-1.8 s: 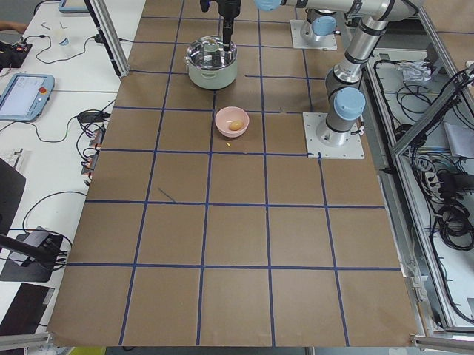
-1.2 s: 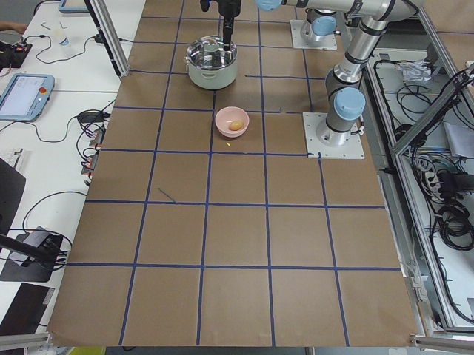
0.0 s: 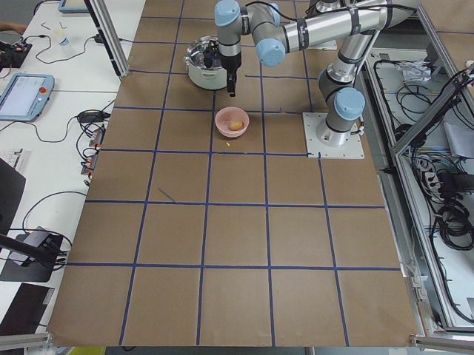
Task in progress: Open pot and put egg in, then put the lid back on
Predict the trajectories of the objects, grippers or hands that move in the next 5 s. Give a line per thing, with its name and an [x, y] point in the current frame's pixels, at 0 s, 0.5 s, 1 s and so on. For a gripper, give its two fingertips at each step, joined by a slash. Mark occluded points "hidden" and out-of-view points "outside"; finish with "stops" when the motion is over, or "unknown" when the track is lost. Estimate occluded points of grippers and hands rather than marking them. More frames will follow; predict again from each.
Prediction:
glass pot lid: [212, 53] [212, 53] [212, 53] [212, 53] [212, 53] [211, 50] [209, 35] [207, 20] [207, 10] [207, 1] [207, 1]
robot's left gripper: [233, 96]/[234, 80] [236, 121]/[236, 106] [234, 127]/[233, 112] [234, 129]/[233, 114] [234, 130]/[233, 115] [232, 130]/[231, 116] [232, 131]/[231, 117] [231, 131]/[230, 117] [234, 131]/[233, 117] stops
robot's right gripper: outside [208, 20]/[212, 11] [206, 42]/[210, 32] [207, 49]/[211, 39] [209, 49]/[211, 41] [209, 47]/[211, 41] [207, 36]/[209, 30] [204, 9]/[206, 4] outside stops

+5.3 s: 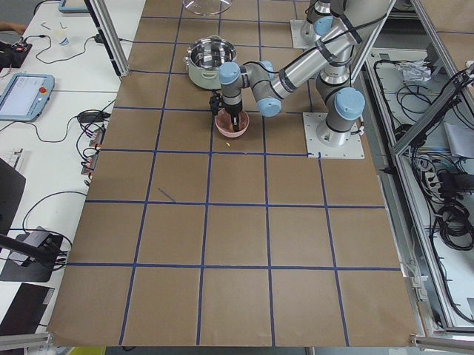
brown egg: [237, 126] [236, 126] [231, 116] [224, 104] [218, 82] [212, 60] [210, 60] [210, 65] stops
glass pot lid: [207, 1] [207, 1] [207, 1] [207, 1] [207, 1] [207, 1] [207, 1] [207, 3] [210, 17] [211, 38] [211, 47]
robot's left gripper: [237, 131]/[236, 121] [237, 130]/[236, 123] [235, 129]/[234, 121] [225, 109]/[225, 101] [216, 76]/[217, 69] [210, 58]/[212, 52] [208, 60]/[213, 50] [214, 57]/[220, 44] [226, 53]/[230, 39] stops
robot's right gripper: outside outside outside outside outside outside outside outside [209, 8]/[211, 3] [209, 30]/[211, 25] [209, 44]/[211, 38]

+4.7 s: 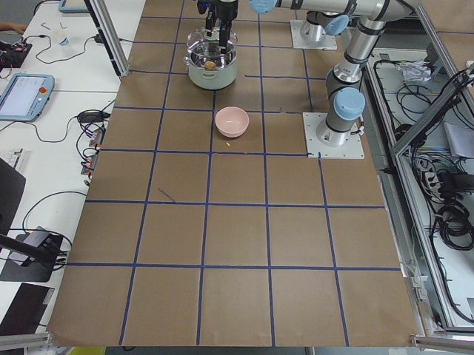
robot's right gripper: [209, 35]/[212, 30] [208, 45]/[211, 40] [207, 47]/[210, 41] [208, 47]/[210, 42] [208, 47]/[210, 42] [208, 47]/[210, 41] [208, 47]/[210, 41] [208, 47]/[210, 40] [206, 43]/[208, 36] [201, 10]/[204, 2] outside

